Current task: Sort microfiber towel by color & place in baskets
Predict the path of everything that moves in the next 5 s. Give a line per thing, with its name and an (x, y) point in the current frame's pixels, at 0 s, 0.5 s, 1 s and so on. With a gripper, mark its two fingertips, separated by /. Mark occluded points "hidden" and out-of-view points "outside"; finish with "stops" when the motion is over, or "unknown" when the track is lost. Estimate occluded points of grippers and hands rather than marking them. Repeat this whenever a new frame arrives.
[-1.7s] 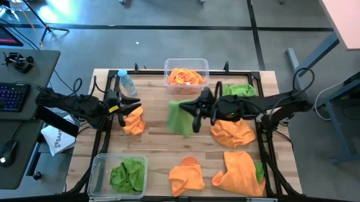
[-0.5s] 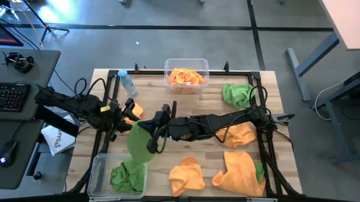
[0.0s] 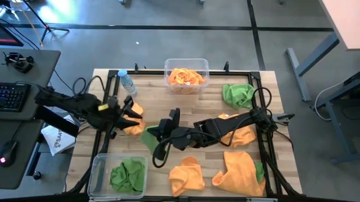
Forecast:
green microfiber towel: (154, 141) (160, 147) (165, 154) (167, 156) (167, 156) (167, 155) (166, 146) (164, 134) (141, 145) (126, 160) (122, 170)
robot's left gripper: (143, 119)/(140, 124) (157, 127)/(153, 135) (160, 131)/(157, 139) (160, 131)/(157, 139) (168, 139)/(167, 146) (173, 151)/(172, 158) (173, 150)/(173, 150) (167, 130)/(167, 130) (139, 136)/(139, 136) (106, 166)/(106, 166) (114, 171)/(114, 171)
robot's right gripper: (149, 130)/(149, 130) (150, 131)/(150, 131) (151, 129)/(151, 129) (168, 128)/(168, 128) (195, 139)/(195, 139) (198, 144)/(198, 144) (198, 146)/(198, 146) (214, 152)/(214, 152) (210, 152)/(210, 152) (206, 149)/(206, 149) (205, 146)/(205, 146)

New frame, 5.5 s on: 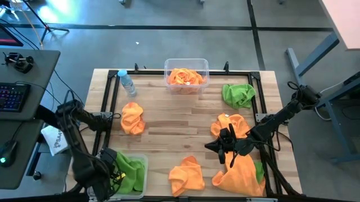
orange microfiber towel: (186, 177) (186, 177) (186, 177) (186, 177) (186, 177) (186, 177) (186, 177) (186, 177) (186, 177) (184, 174) (185, 137)
robot's left gripper: (109, 169)/(109, 169) (108, 169)/(111, 170) (103, 168)/(108, 170) (113, 159)/(116, 163) (129, 139)/(131, 144) (133, 128)/(134, 133) (136, 129)/(136, 134) (136, 130)/(136, 134) (135, 132)/(135, 136) (133, 128)/(132, 133) (133, 119)/(132, 124)
robot's right gripper: (205, 146)/(205, 146) (204, 145)/(204, 145) (204, 144)/(204, 144) (204, 144)/(204, 144) (221, 154)/(221, 154) (230, 162)/(230, 162) (211, 161)/(213, 161) (195, 171)/(200, 170) (196, 171)/(201, 171) (193, 166)/(193, 166) (188, 136)/(188, 136)

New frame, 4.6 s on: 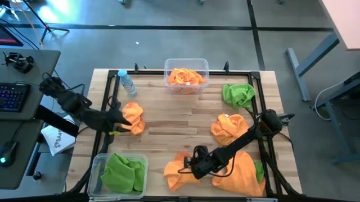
orange microfiber towel: (181, 172) (186, 128) (186, 98) (186, 73) (185, 74) stops
robot's left gripper: (132, 126)/(131, 131) (135, 121)/(134, 125) (145, 107)/(145, 111) (144, 95)/(145, 99) (142, 89)/(144, 92) (142, 87)/(145, 90) (142, 88)/(145, 90) (143, 89)/(145, 92) (142, 92)/(144, 95) (142, 99)/(143, 101) (128, 105)/(130, 108)
robot's right gripper: (190, 163)/(190, 163) (189, 129)/(189, 129) (195, 80)/(195, 80) (192, 63)/(192, 63) (185, 74)/(185, 74) (184, 74)/(184, 74) (183, 82)/(184, 82) (182, 77)/(186, 76) (191, 70)/(196, 68) (193, 95)/(196, 94) (212, 126)/(212, 126)

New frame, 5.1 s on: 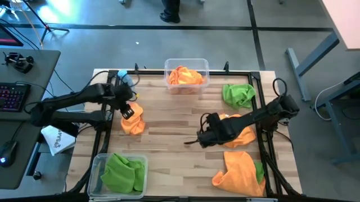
small orange microfiber towel: (133, 119) (133, 119) (133, 120) (144, 108) (162, 89) (181, 74) (188, 67) (188, 73) stops
robot's left gripper: (127, 106)/(129, 109) (127, 111)/(129, 114) (128, 114)/(128, 114) (139, 105)/(139, 105) (155, 81)/(155, 81) (176, 64)/(176, 64) (185, 56)/(185, 56) (186, 73)/(186, 73) (185, 80)/(187, 81) (185, 70)/(187, 72) (184, 75)/(186, 77)
robot's right gripper: (211, 129)/(211, 129) (211, 129)/(211, 128) (216, 122)/(216, 122) (220, 122)/(220, 122) (218, 119)/(218, 119) (216, 117)/(216, 117) (217, 115)/(217, 115) (218, 111)/(218, 111) stops

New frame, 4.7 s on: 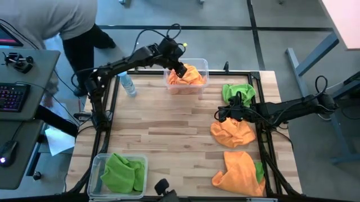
large orange microfiber towel: (240, 175) (240, 175) (240, 175) (240, 175) (240, 175) (240, 175) (239, 174) (235, 166) (230, 158) (223, 147) (217, 134)
green microfiber towel: (251, 173) (251, 173) (251, 173) (251, 173) (251, 173) (251, 173) (251, 173) hidden hidden (230, 159) (222, 159)
robot's left gripper: (183, 66)/(186, 69) (189, 86)/(189, 87) (188, 109)/(188, 109) (165, 117)/(165, 117) (155, 118)/(155, 118) stops
robot's right gripper: (218, 108)/(218, 108) (218, 109)/(218, 109) (218, 112)/(218, 112) (219, 125)/(219, 125) (232, 142)/(233, 141) (245, 162)/(250, 161) (248, 172)/(252, 170) (243, 172)/(243, 172) (236, 153)/(236, 153) (227, 132)/(227, 132) (225, 121)/(225, 121)

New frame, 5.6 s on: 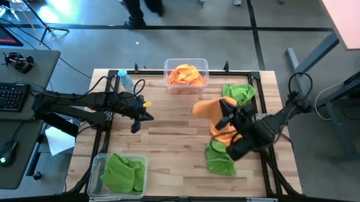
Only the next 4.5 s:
large orange microfiber towel: (216, 111) (206, 88) (196, 65) (186, 63) (184, 71) (184, 73) stops
robot's left gripper: (154, 119)/(154, 119) (154, 107)/(154, 107) (152, 100)/(152, 100) (150, 95)/(150, 95) (149, 92)/(149, 92) (149, 92)/(149, 92) (149, 92)/(149, 92) (149, 92)/(149, 92) (149, 94)/(149, 94) (148, 95)/(148, 95)
robot's right gripper: (221, 100)/(221, 100) (198, 93)/(198, 93) (189, 49)/(189, 49) (182, 47)/(182, 47) (182, 64)/(182, 64) (185, 71)/(185, 71) (179, 74)/(179, 74) (182, 80)/(182, 80) (181, 75)/(183, 74) (187, 67)/(191, 66)

